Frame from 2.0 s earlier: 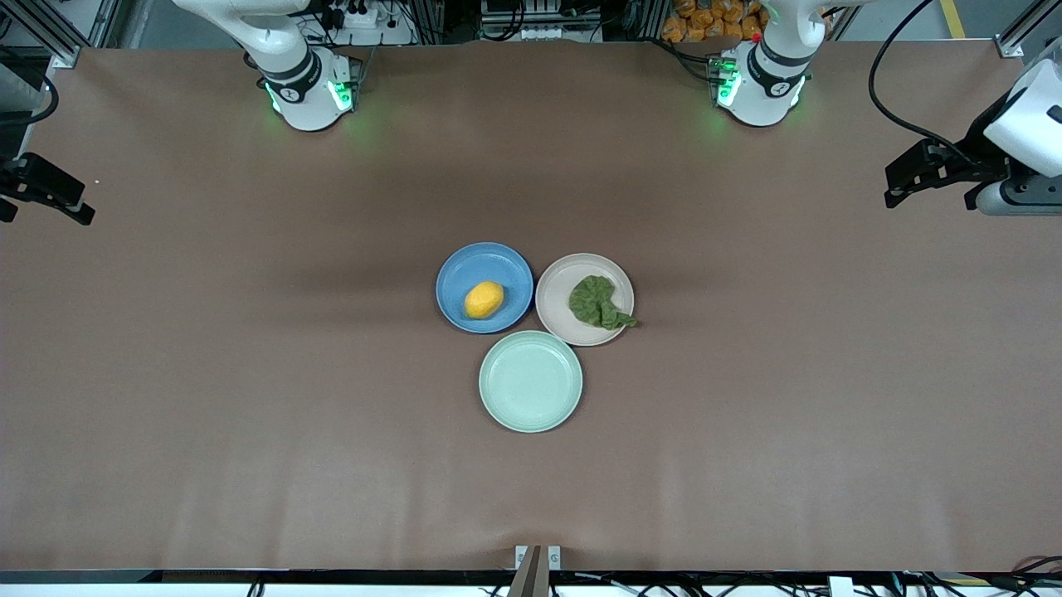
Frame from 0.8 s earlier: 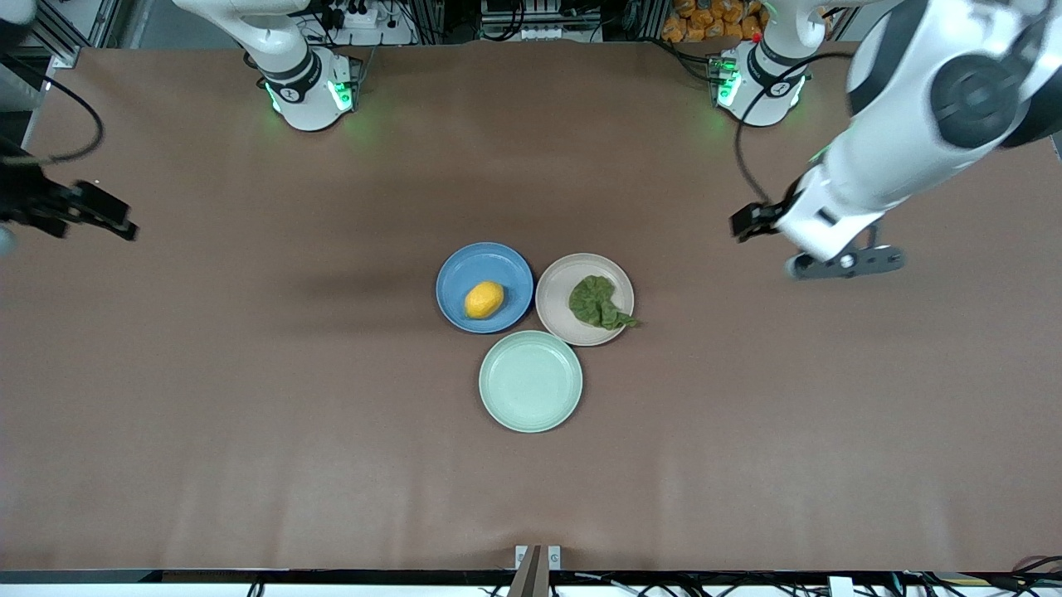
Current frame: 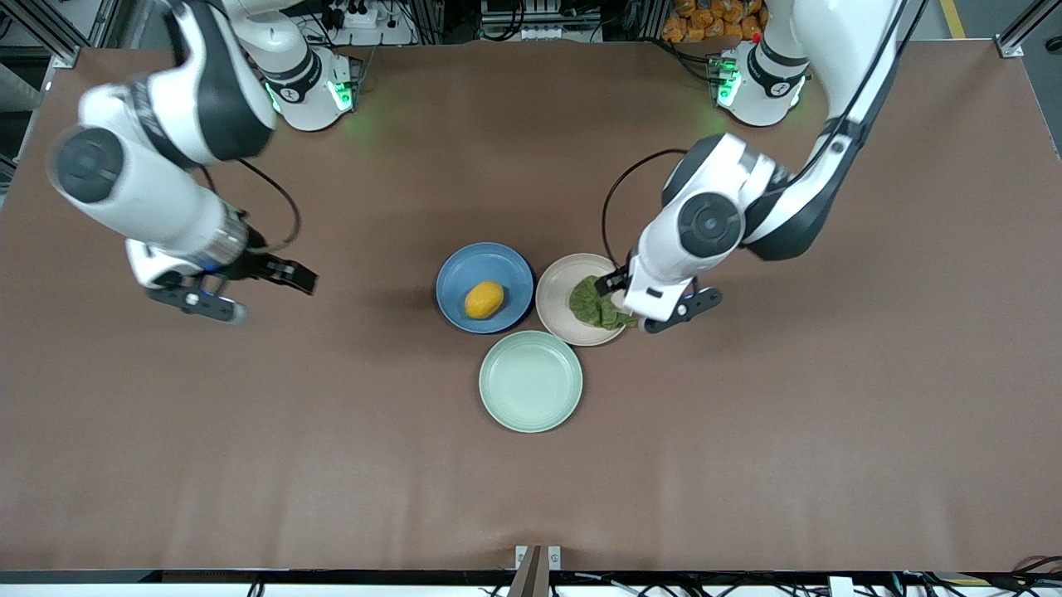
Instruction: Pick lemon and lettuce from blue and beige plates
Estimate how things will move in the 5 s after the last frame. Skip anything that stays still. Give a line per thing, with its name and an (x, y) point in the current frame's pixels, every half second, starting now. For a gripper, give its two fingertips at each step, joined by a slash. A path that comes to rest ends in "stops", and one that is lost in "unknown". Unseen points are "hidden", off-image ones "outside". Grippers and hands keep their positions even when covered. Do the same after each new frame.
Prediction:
yellow lemon: (483, 300) (483, 300) (483, 300) (483, 300) (483, 300) (483, 300) (484, 301) (473, 307) (441, 320) (364, 342) (308, 349)
green lettuce leaf: (599, 303) (599, 303) (601, 303) (602, 303) hidden hidden (742, 301) (776, 318) (774, 339) (765, 345) (765, 345)
robot's left gripper: (609, 287)/(652, 268) (582, 306)/(616, 287) (582, 311)/(611, 295) (596, 306)/(601, 303) (603, 308)/(604, 307) (666, 300)/(668, 299) (742, 309)/(744, 309) (792, 328)/(793, 328) (771, 342)/(779, 341) (784, 346)/(827, 339) (813, 306)/(876, 297)
robot's right gripper: (261, 275)/(310, 289) (351, 291)/(394, 309) (381, 293)/(417, 317) (422, 289)/(456, 316) (439, 290)/(471, 317) (457, 288)/(490, 314) (476, 288)/(501, 307) (482, 290)/(504, 306) (440, 302)/(463, 319) (358, 328)/(386, 340) (298, 334)/(329, 340)

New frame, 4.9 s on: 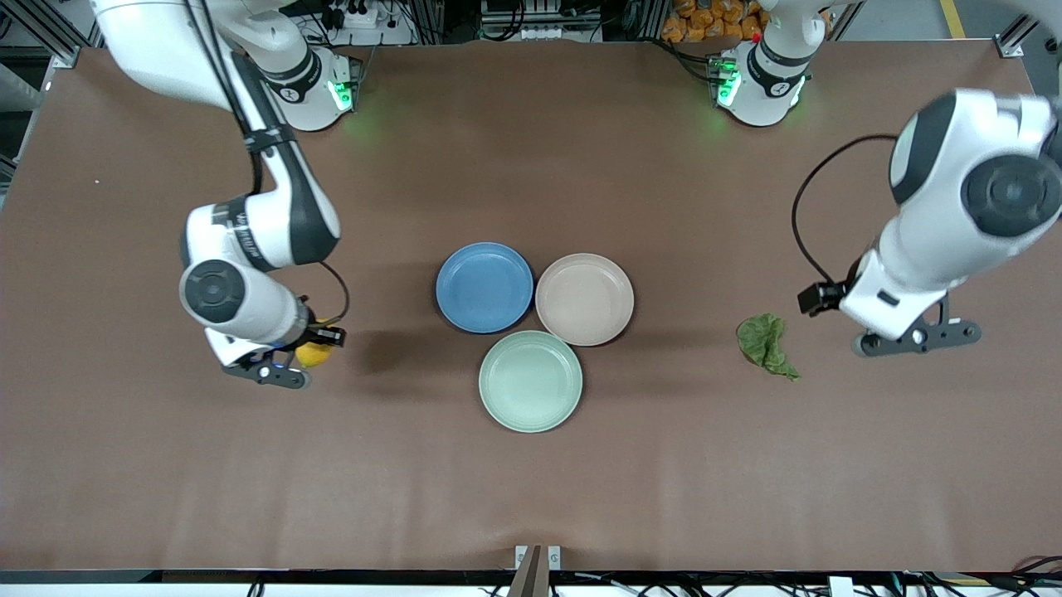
yellow lemon: (312, 348) (277, 351) (255, 355) (251, 357) stops
robot's left gripper: (813, 311)/(875, 302) (826, 269)/(896, 259) (871, 246)/(943, 235) (881, 240)/(953, 230) (878, 237)/(950, 228) (869, 219)/(941, 216) (871, 209)/(944, 209) stops
robot's right gripper: (304, 333)/(335, 340) (269, 339)/(301, 340) (216, 351)/(248, 346) (226, 355)/(255, 350) (226, 354)/(268, 347) (202, 344)/(248, 338) (198, 311)/(243, 306) (160, 290)/(208, 286) (93, 265)/(151, 259) (21, 248)/(91, 246) (12, 219)/(86, 220)

